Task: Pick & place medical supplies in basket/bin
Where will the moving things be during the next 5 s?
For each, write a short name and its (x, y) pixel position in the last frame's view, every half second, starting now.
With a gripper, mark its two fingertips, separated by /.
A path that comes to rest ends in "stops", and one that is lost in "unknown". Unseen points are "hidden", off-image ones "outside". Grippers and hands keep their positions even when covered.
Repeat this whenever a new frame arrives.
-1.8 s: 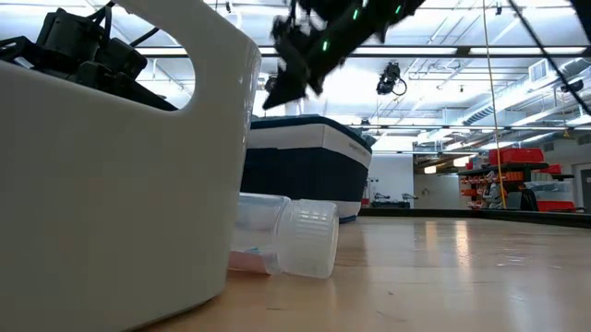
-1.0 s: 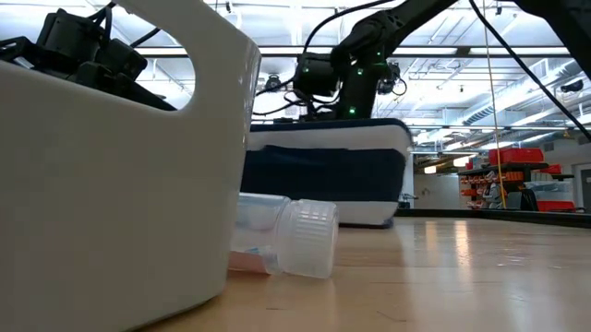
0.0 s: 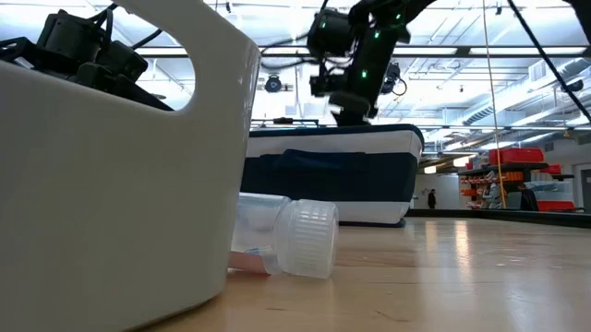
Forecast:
robot's left gripper: (191, 135)/(178, 128) (191, 135)/(179, 128) (194, 129)/(184, 119) (212, 128)/(209, 117) (234, 164)/(240, 157) (209, 189)/(222, 189) (184, 199)/(200, 201) (175, 221)/(191, 225) (182, 222)/(184, 223) (221, 184)/(223, 184) (207, 152)/(209, 151)
robot's right gripper: (337, 157)/(340, 156) (283, 69)/(287, 77) outside outside (385, 18)/(373, 30) (380, 57)/(373, 60) (379, 70)/(373, 72) (378, 67)/(372, 69) stops

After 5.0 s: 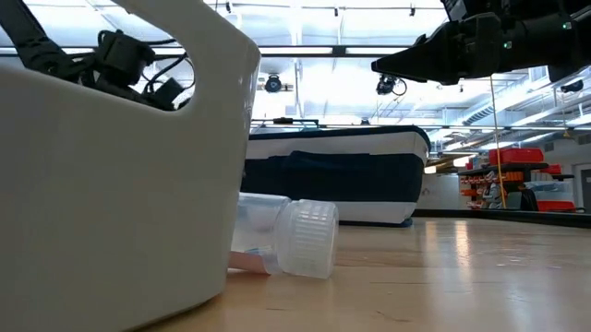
robot's left gripper: (207, 152)/(209, 151) (168, 167)/(171, 167) (149, 180)/(153, 181) (144, 182)/(160, 184) (180, 167)/(192, 166) (191, 164)/(190, 166) (169, 179)/(157, 183) (160, 204)/(138, 214) (158, 217)/(137, 230) (151, 223)/(146, 226) (180, 205)/(178, 205)

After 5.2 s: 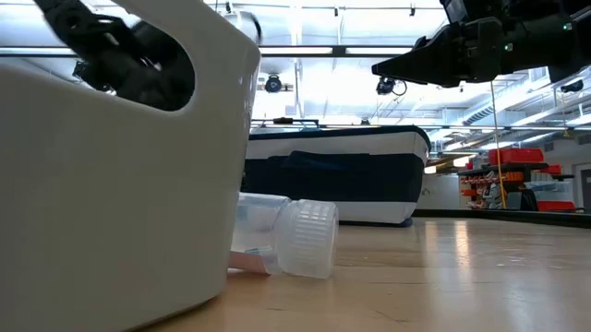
robot's left gripper: (217, 169)/(215, 169) (226, 110)/(226, 109) (186, 133)/(189, 132) (165, 165)/(168, 165) (154, 183)/(158, 183) (150, 181)/(163, 182) (147, 178)/(163, 179) (190, 157)/(202, 157) (214, 148)/(223, 143) (202, 155)/(197, 120) (130, 153)/(123, 123)

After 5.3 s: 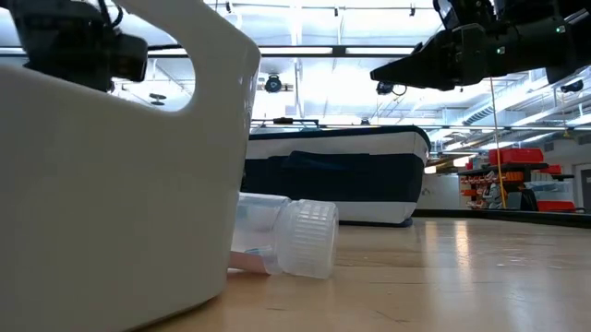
white tube: hidden hidden hidden hidden hidden hidden hidden hidden (260, 20) (240, 57) hidden
robot's left gripper: (105, 168)/(105, 148) (52, 224)/(41, 215) (46, 240)/(33, 238) (74, 211)/(70, 220) (108, 184)/(107, 190) (79, 229)/(81, 237) (86, 236)/(86, 239) (174, 191)/(174, 192) (262, 58)/(261, 56) (249, 80)/(250, 78) (214, 116)/(217, 116)

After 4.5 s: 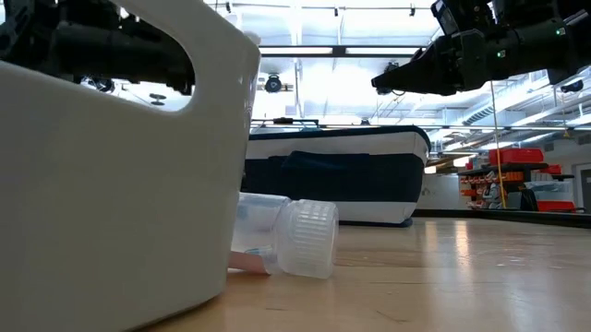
robot's left gripper: (249, 80)/(250, 78) (214, 116)/(217, 116) (191, 130)/(195, 130) (172, 150)/(176, 151) (170, 183)/(173, 183) (166, 172)/(170, 172) (145, 174)/(149, 175) (140, 174)/(154, 177) (182, 140)/(196, 141) (228, 100)/(235, 98) (232, 82)/(236, 80)
robot's right gripper: (373, 80)/(370, 81) (373, 81)/(370, 82) (373, 81)/(370, 82) (374, 85)/(371, 87) (374, 87)/(372, 89) (374, 88)/(372, 89) (374, 88)/(372, 89) (374, 89)/(372, 90) (371, 100)/(369, 101) (334, 127)/(327, 127) (295, 144)/(284, 144)

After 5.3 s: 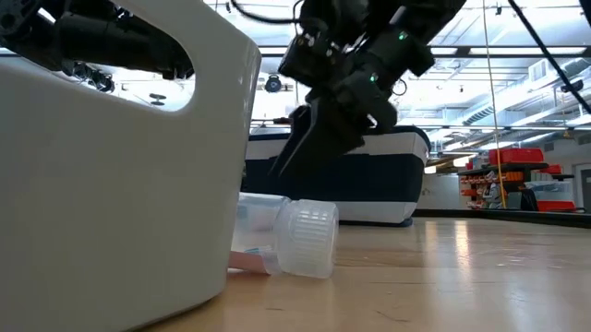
white tube with red label: hidden hidden hidden (255, 184) (226, 35) (214, 7) (103, 35) hidden hidden hidden hidden
robot's left gripper: (233, 75)/(235, 73) (234, 63)/(233, 57) (234, 66)/(233, 60) (234, 67)/(233, 62) (234, 71)/(233, 65) (235, 69)/(232, 61) (236, 72)/(234, 65) (236, 76)/(234, 69) (236, 76)/(234, 69) (227, 119)/(226, 114) (216, 144)/(214, 140)
robot's right gripper: (283, 174)/(273, 173) (280, 214)/(271, 205) (279, 220)/(274, 214) (273, 200)/(268, 196) (229, 38)/(217, 56) outside/(199, 12) (152, 7)/(135, 53) (154, 18)/(136, 73) (146, 22)/(132, 77) (220, 85)/(219, 94) outside

